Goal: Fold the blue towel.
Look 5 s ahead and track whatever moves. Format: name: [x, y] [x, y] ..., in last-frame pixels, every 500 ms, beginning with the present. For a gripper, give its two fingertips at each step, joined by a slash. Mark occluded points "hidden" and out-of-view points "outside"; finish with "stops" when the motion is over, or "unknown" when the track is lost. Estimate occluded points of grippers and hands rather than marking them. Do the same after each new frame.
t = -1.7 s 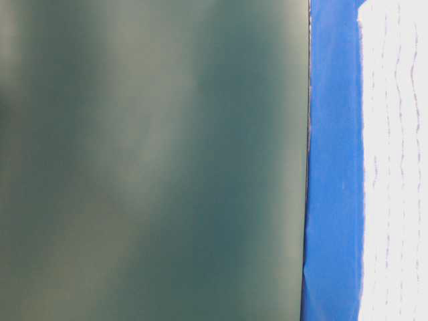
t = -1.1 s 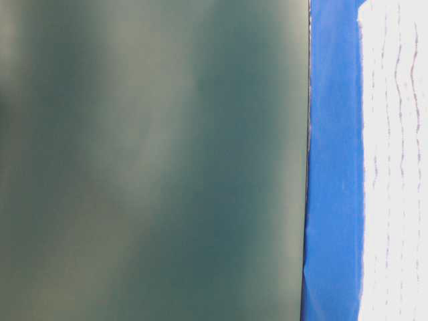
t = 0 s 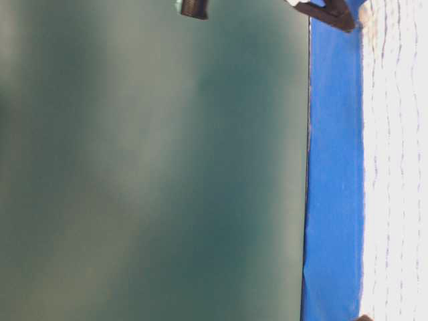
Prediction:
blue-striped white towel: [396, 160] [390, 159] [385, 158] [387, 157] [400, 157] [413, 147] [421, 126] [423, 144] stops
right gripper: [350, 31]/[354, 26] [338, 30]/[342, 26] [326, 29]/[330, 25] [319, 29]/[323, 25] outside outside outside outside outside outside outside

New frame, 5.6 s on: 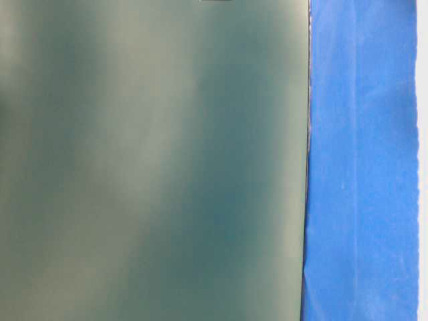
blue-striped white towel: [423, 150] [394, 145] [359, 156] [348, 168] [343, 158] [333, 79] [321, 48] [344, 83] [368, 118] [376, 131] [381, 141]
left gripper: outside outside outside outside [288, 188]/[295, 194] [306, 90]/[313, 97] outside outside [400, 119]/[411, 127] [355, 175]/[364, 184] [298, 245]/[306, 254]
right gripper: outside outside outside [243, 35]/[246, 33] [230, 96]/[234, 92] [225, 110]/[229, 106] outside outside [255, 155]/[259, 151] [245, 121]/[250, 117] [232, 80]/[239, 74]

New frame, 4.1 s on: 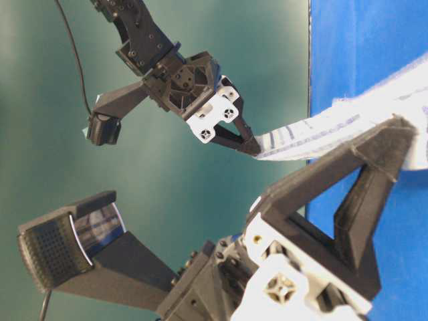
blue-striped white towel: [371, 124] [377, 133] [382, 143] [385, 148] [385, 148] [385, 148] [385, 148] [385, 148] [382, 148] [374, 148] [373, 146]
left gripper: [400, 119]/[411, 127] [344, 189]/[353, 197] [288, 258]/[295, 268] [251, 290]/[258, 299] [244, 267]/[250, 274] [280, 235]/[286, 241] [318, 203]/[324, 208] [341, 184]/[345, 188] [333, 186]/[337, 189] [316, 185]/[320, 188] [317, 185]/[322, 189]
right gripper: [255, 155]/[259, 151] [242, 113]/[248, 108] [229, 72]/[237, 66] [225, 47]/[233, 40] [234, 46]/[242, 40] [276, 72]/[282, 66] [318, 98]/[323, 93] [343, 114]/[347, 109] [330, 112]/[334, 108] [309, 112]/[313, 107] [311, 100]/[315, 95]

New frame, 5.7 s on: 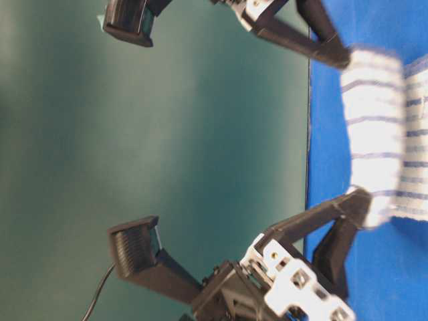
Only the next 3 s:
blue-striped white towel: [385, 137] [405, 128] [405, 137] stops
left gripper: [362, 191]/[368, 197] [417, 197]/[422, 203] [427, 207]/[427, 226] [412, 221]/[414, 251] [296, 270]/[320, 305] outside outside
right gripper: [343, 67]/[348, 60] [394, 40]/[400, 31] [427, 37]/[427, 27] [401, 45]/[409, 23] [262, 33]/[276, 9] outside outside

